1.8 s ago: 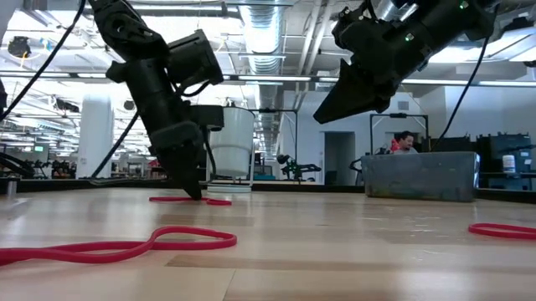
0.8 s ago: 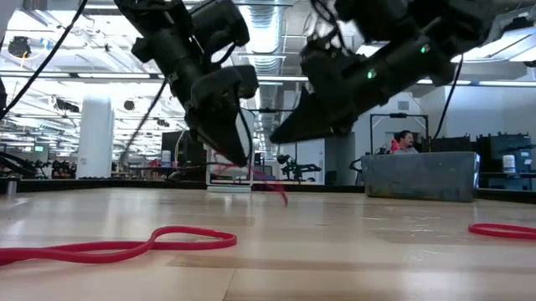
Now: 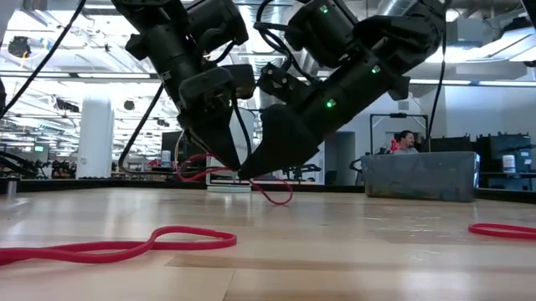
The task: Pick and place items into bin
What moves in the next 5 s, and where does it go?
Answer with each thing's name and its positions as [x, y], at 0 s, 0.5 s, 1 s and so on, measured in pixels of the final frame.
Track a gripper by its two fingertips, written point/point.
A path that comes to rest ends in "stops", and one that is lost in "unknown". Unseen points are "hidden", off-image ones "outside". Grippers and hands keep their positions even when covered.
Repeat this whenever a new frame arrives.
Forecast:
red rubber band: [234, 177] [240, 175] [264, 180] [287, 185] [379, 92] [429, 127] hidden hidden hidden hidden hidden
robot's left gripper: [238, 170]/[238, 170] [246, 164]/[246, 164] [238, 170]/[238, 170] [233, 167]/[239, 169] [212, 173]/[217, 177] [213, 172]/[219, 176] [213, 172]/[219, 175] [213, 171]/[219, 175] [213, 172]/[218, 176] [226, 174]/[224, 172] [243, 144]/[232, 138]
robot's right gripper: [243, 176]/[250, 171] [244, 179]/[247, 177] [246, 177]/[246, 177] [277, 187]/[277, 187] [371, 86]/[371, 86] [429, 115]/[429, 115] [443, 169]/[443, 169] [439, 179]/[444, 177] [417, 153]/[422, 152] [430, 62]/[424, 71] [475, 149]/[465, 153]

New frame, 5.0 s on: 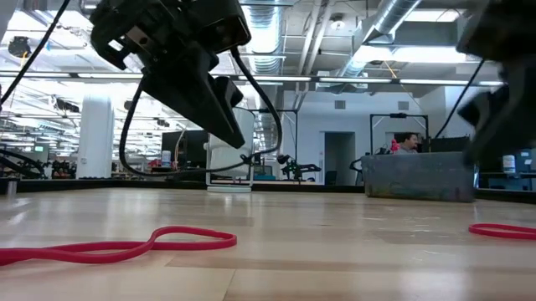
red rubber band: [505, 231] [505, 231] [505, 231] [504, 231] [499, 221] [472, 163] [426, 92] [427, 125] [425, 154] hidden hidden
robot's left gripper: [243, 144]/[232, 138] [237, 144]/[226, 137] [236, 144]/[226, 137] [236, 145]/[225, 137] [235, 145]/[224, 138] [232, 148]/[221, 141] [236, 147]/[227, 141] stops
robot's right gripper: [475, 149]/[465, 153] [504, 226]/[489, 222] [488, 238]/[479, 234] [471, 237]/[465, 232] [481, 245]/[480, 245] [436, 97]/[436, 97] [426, 57]/[426, 57] [425, 108]/[425, 108] [420, 142]/[420, 142] [424, 178]/[425, 177] [401, 156]/[404, 154]

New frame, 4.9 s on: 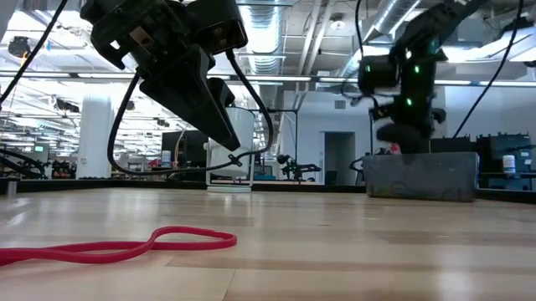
red rubber band: [114, 247] [114, 247] [114, 247] [114, 247] [114, 247] [114, 247] [114, 247] [109, 240] [169, 199] [309, 131] [365, 125]
robot's left gripper: [238, 147]/[230, 142] [236, 95]/[220, 65] [239, 88]/[222, 57] [232, 172]/[210, 152] [224, 239]/[202, 227] [188, 249]/[166, 248] [162, 253]/[141, 267] [162, 258]/[159, 261] [221, 135]/[221, 135] [322, 75]/[322, 75] [387, 72]/[387, 72]
robot's right gripper: [410, 168]/[414, 165] [352, 90]/[355, 92] [338, 90]/[338, 93] [320, 93]/[321, 95] [322, 89]/[323, 91] [327, 83]/[327, 86] [329, 78]/[328, 82] [330, 77]/[329, 81] [354, 59]/[352, 64] outside/[452, 2] outside/[533, 91]

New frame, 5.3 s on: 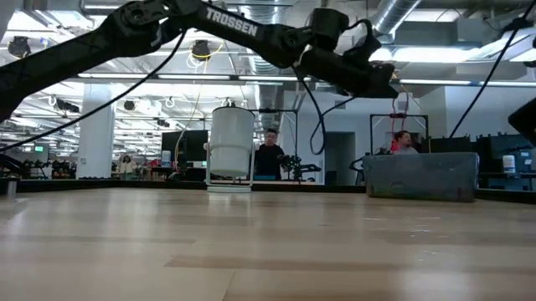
robot's left gripper: [396, 92]/[396, 92] [385, 137]/[385, 137] [368, 149]/[368, 149] [380, 141]/[380, 141] [382, 148]/[382, 148] [379, 148]/[385, 149] [355, 85]/[360, 84] outside outside outside outside
robot's right gripper: outside outside outside outside outside outside outside outside outside [464, 7]/[451, 15] [461, 22]/[449, 27]

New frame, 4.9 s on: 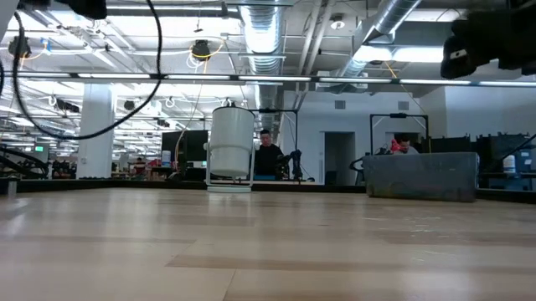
robot's left gripper: outside outside [113, 12]/[102, 6] [113, 32]/[102, 27] [112, 65]/[102, 60] stops
robot's right gripper: [468, 21]/[455, 27] [431, 39]/[424, 43] [429, 46]/[422, 51] [431, 58]/[423, 63] [433, 93]/[426, 98] [429, 106]/[423, 110] stops

